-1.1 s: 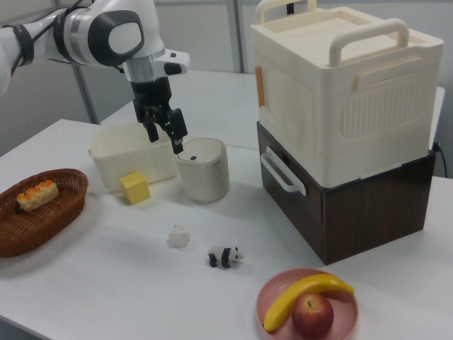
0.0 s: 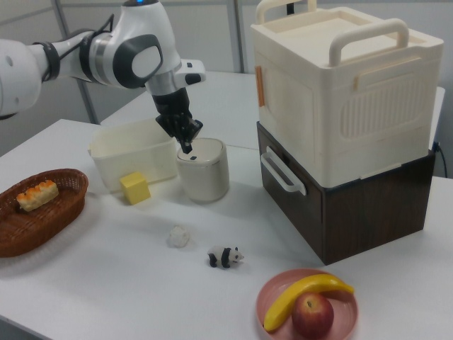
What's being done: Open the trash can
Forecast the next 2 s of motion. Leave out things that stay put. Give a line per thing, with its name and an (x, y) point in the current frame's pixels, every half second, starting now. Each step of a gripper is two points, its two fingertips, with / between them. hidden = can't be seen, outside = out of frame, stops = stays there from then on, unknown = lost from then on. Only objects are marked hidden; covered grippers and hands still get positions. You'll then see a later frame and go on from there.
white trash can lid: (200, 150) (200, 150) (202, 143) (204, 134) (205, 127)
black robot gripper: (185, 152)/(188, 152) (194, 152)/(197, 151) (186, 149)/(192, 149) (173, 145)/(184, 147) (163, 142)/(178, 146)

